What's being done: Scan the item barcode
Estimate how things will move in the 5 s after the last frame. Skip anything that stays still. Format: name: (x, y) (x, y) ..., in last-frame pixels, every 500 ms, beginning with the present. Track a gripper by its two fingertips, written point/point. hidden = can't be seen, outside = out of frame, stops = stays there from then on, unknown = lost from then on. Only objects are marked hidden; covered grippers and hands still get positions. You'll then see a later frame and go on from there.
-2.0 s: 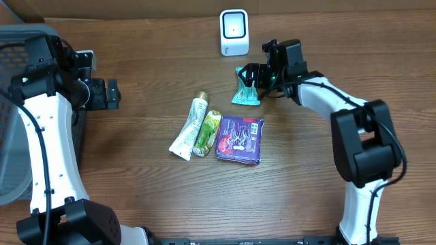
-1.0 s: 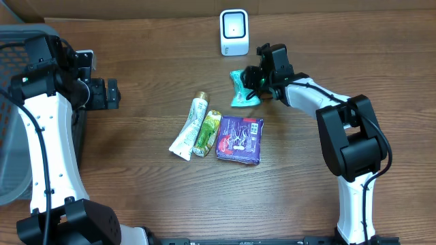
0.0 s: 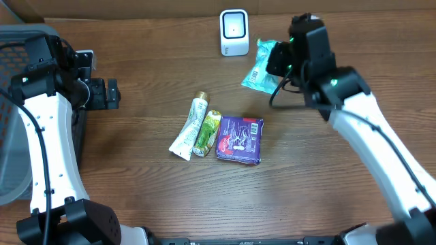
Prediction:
teal packet: (263, 67) (258, 33) (266, 10) (250, 17) (235, 9) (228, 13) (223, 25) (262, 56) (313, 93) (342, 124) (342, 140)
robot's right gripper: (276, 53)/(277, 53) (273, 19)/(274, 20) outside (242, 13)/(242, 12) (228, 1)/(228, 1) (222, 12)/(223, 12) (219, 19)/(220, 19) outside (336, 83)/(337, 83) (364, 119)/(365, 120) (347, 118)/(360, 133)

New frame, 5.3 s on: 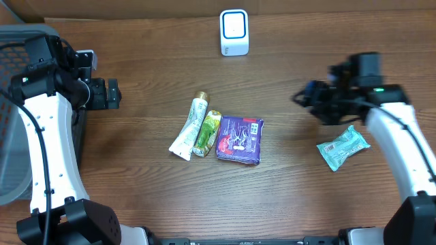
purple square package: (240, 140) (240, 140) (240, 140) (250, 134) (257, 131) (264, 128) (270, 125) (271, 125) (268, 100) (278, 62) (283, 26)
robot's right gripper: (298, 99)/(313, 110) (209, 124)/(222, 128) (207, 143)/(221, 147) (234, 148)/(249, 150) (277, 105)/(294, 106) (287, 107)/(314, 110) (274, 126)/(293, 128) (278, 130)/(280, 131) (276, 97)/(279, 97) (281, 86)/(284, 86) (305, 4)/(308, 4)

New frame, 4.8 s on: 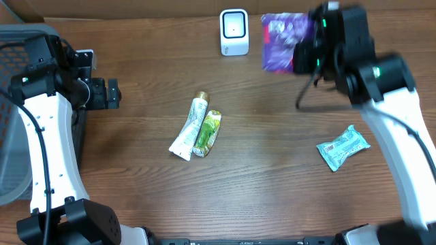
purple square package: (290, 42) (272, 1) (263, 4) (255, 7) (249, 8) (248, 12) (241, 12) (282, 12) (326, 50) (330, 95) (341, 109)
robot's right gripper: (299, 51)/(301, 51) outside (260, 2)/(260, 1) (257, 6)/(258, 6) (253, 8)/(253, 8) (253, 16)/(254, 15) (247, 13)/(247, 12) outside (339, 67)/(340, 67) (345, 120)/(345, 120) (343, 103)/(365, 121)

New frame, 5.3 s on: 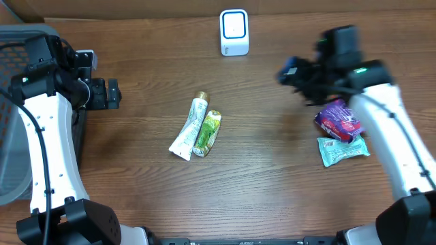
green snack pouch: (207, 133) (207, 133) (212, 135) (230, 132) (230, 132) (230, 132) (236, 130) (240, 129) stops
robot's right gripper: (274, 77)/(298, 90) (199, 123)/(221, 130) (214, 139)/(233, 145) (239, 127)/(258, 134) (223, 124)/(250, 126) (225, 120)/(245, 121) (232, 118)/(242, 118) (233, 108)/(255, 104) (227, 101)/(246, 94) (232, 121)/(258, 120) (236, 125)/(258, 130)

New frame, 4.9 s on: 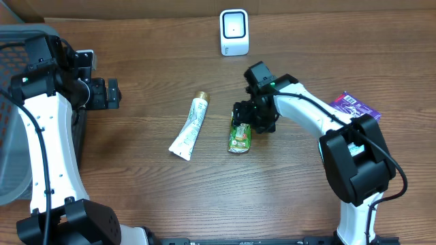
green snack pouch: (240, 129) (239, 129) (238, 120) (248, 78) (253, 70) hidden hidden hidden (237, 20) (280, 48) (298, 102)
robot's right gripper: (233, 125)/(256, 129) (243, 123)/(251, 125) (238, 115)/(238, 115) (251, 69)/(251, 69) (258, 61)/(258, 61) outside (235, 5)/(235, 5) (228, 13)/(228, 13) (230, 22)/(230, 22) (271, 32)/(271, 32) (298, 94)/(298, 94)

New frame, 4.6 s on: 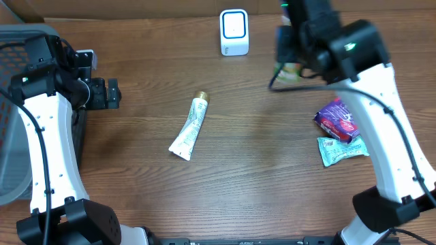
purple square package: (348, 118) (348, 118) (359, 122) stops
green snack pouch: (290, 53) (300, 114) (316, 113) stops
white tube with gold cap: (191, 127) (191, 127) (191, 127) (191, 127) (191, 127) (191, 127) (191, 127) (204, 130) (220, 133) (231, 136) (222, 140)
robot's right gripper: (293, 43)/(293, 43) (308, 105)/(308, 105) (304, 102)/(327, 119) (267, 77)/(294, 94) (221, 112)/(247, 125) (203, 110)/(227, 121) (191, 115)/(211, 124) (197, 124)/(203, 127) (221, 132)/(222, 132) (225, 136)/(238, 130) (239, 104)/(264, 102)

